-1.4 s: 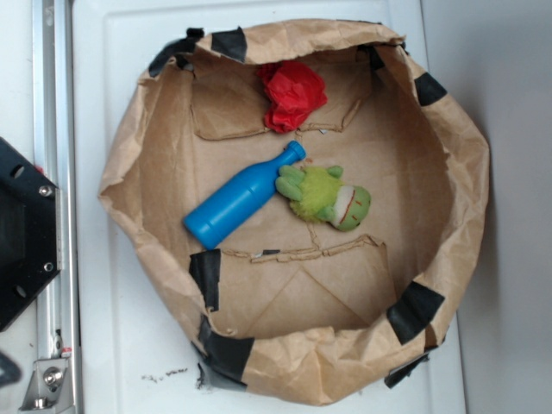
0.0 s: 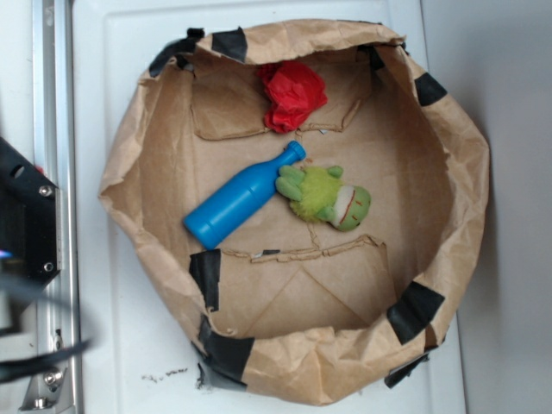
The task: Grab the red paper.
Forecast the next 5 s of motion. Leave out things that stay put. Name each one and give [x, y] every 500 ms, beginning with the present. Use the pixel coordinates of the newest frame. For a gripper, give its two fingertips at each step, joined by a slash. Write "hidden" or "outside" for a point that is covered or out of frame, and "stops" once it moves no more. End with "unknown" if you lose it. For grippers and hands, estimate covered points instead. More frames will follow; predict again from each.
black robot gripper: outside [121, 250]/[198, 226] [184, 187]/[255, 200] [231, 139]/[296, 177] [240, 132]/[304, 172] [245, 130]/[309, 170] [250, 127]/[316, 164] [257, 120]/[324, 155] [263, 114]/[332, 146] [262, 108]/[330, 139] [261, 103]/[327, 133]

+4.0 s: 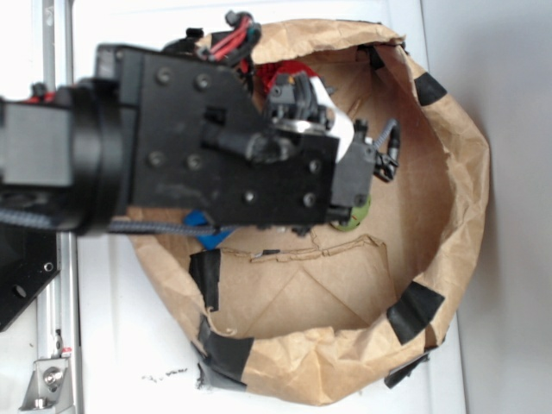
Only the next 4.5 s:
crumpled red paper: [292, 95] [292, 95] [292, 95] [291, 95] [287, 93] hidden hidden hidden hidden [297, 216]
black robot gripper: [263, 114]/[332, 146] [262, 108]/[330, 139] [261, 103]/[327, 133] [261, 98]/[323, 126] [266, 94]/[310, 116] [269, 91]/[304, 109] [271, 88]/[303, 103] [274, 94]/[304, 104] [296, 163]/[329, 163] [282, 209]/[317, 200]

